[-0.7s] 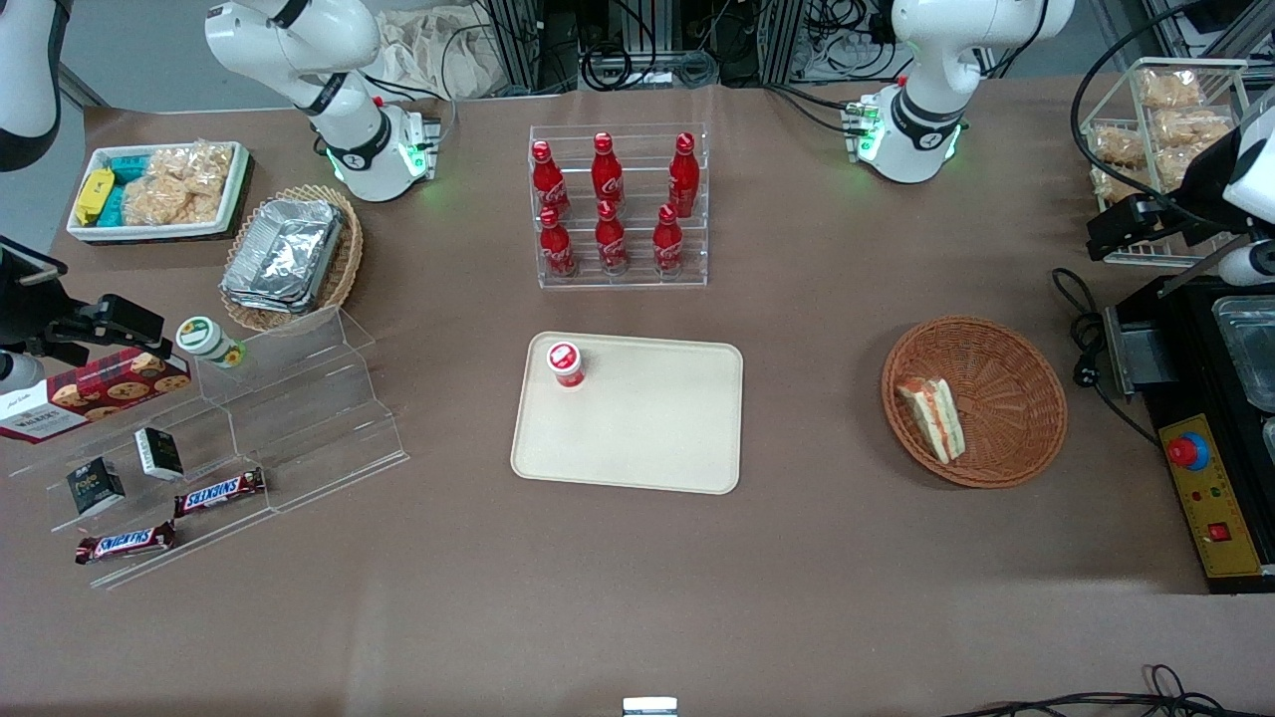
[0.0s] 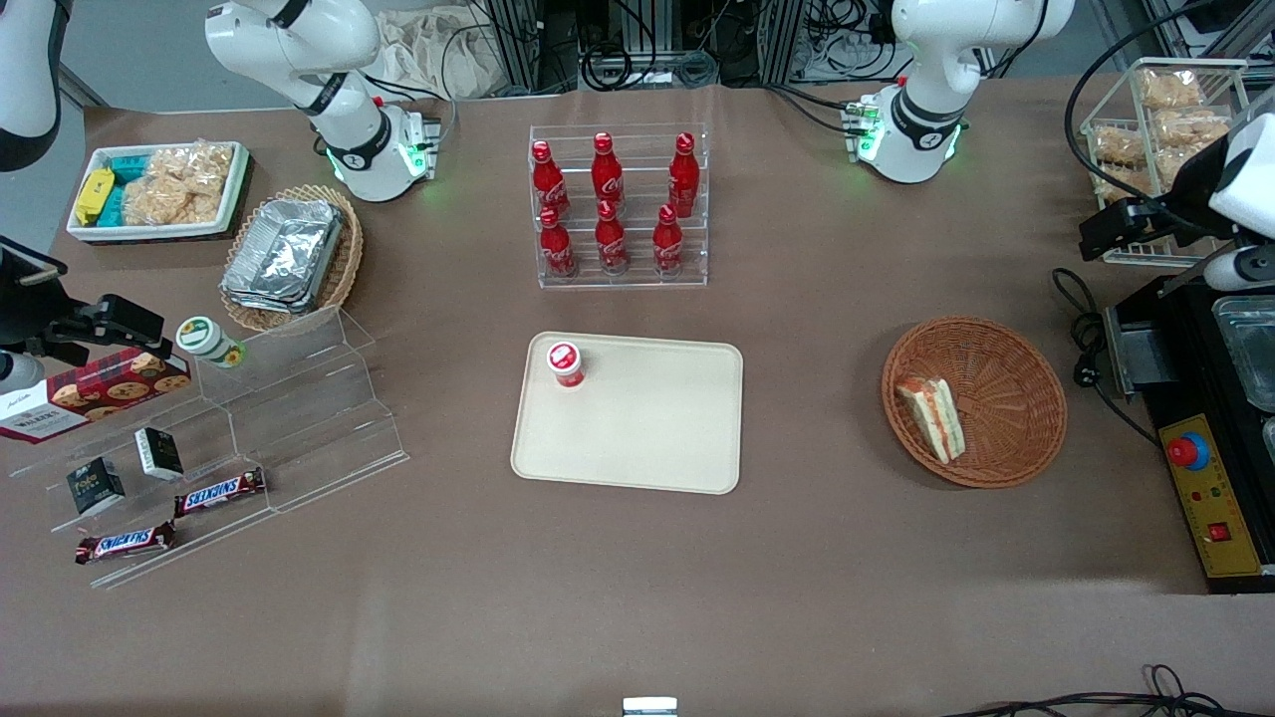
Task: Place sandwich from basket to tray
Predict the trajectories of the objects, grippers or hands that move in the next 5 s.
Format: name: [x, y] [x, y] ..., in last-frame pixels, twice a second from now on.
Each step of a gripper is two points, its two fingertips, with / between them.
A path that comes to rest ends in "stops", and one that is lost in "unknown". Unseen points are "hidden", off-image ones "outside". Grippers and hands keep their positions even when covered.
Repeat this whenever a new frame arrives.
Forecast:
wrapped triangular sandwich: [930, 418] [930, 418] [930, 418] hidden hidden hidden hidden [958, 327] [839, 296] [743, 353] hidden
gripper: [1087, 267]/[1171, 253] [1034, 334]/[1108, 321] [945, 412]/[1002, 390] [909, 427]/[962, 406] [908, 422]/[957, 403] [928, 419]/[943, 413] [968, 397]/[985, 390] [958, 315]/[978, 308] [822, 261]/[840, 255] [724, 338]/[740, 334] [689, 403]/[703, 399]

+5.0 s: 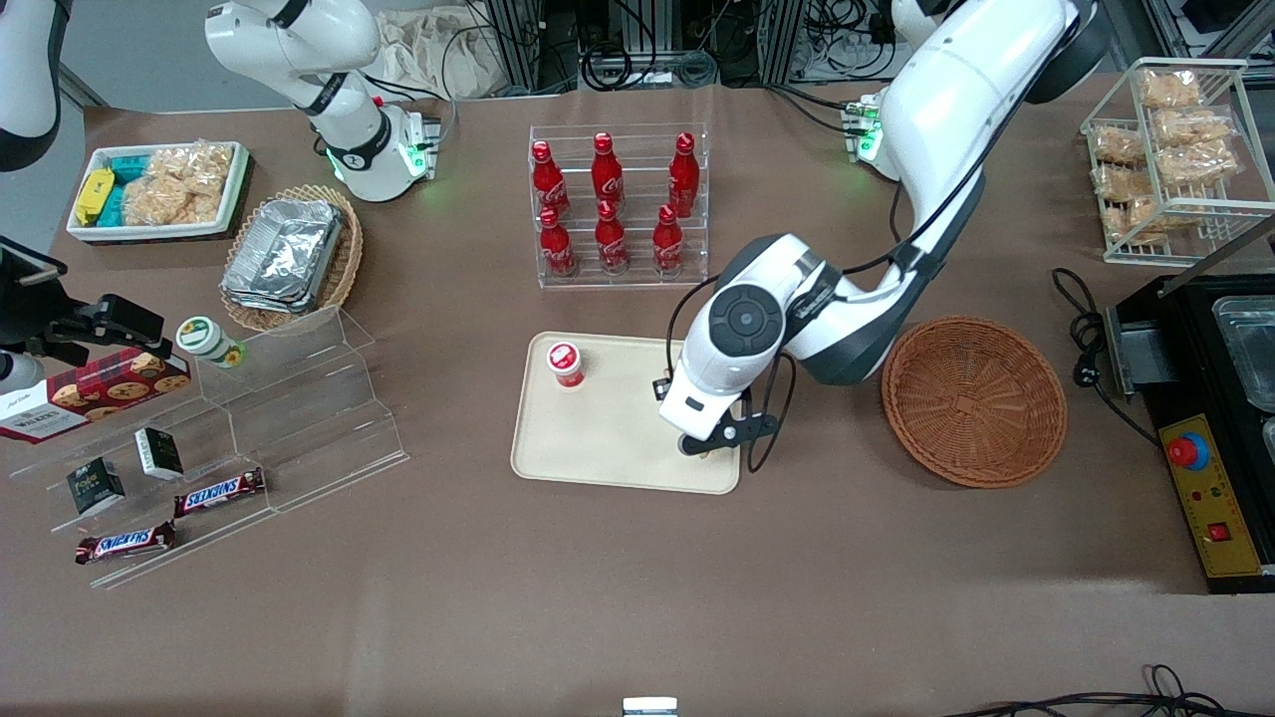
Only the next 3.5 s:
gripper: [689, 404]/[702, 400] [684, 422]/[699, 417] [669, 435]/[713, 416] [758, 434]/[813, 397] [870, 427]/[929, 387] [970, 418]/[1038, 389] [1077, 365]/[1155, 349] [1106, 301]/[1184, 286]

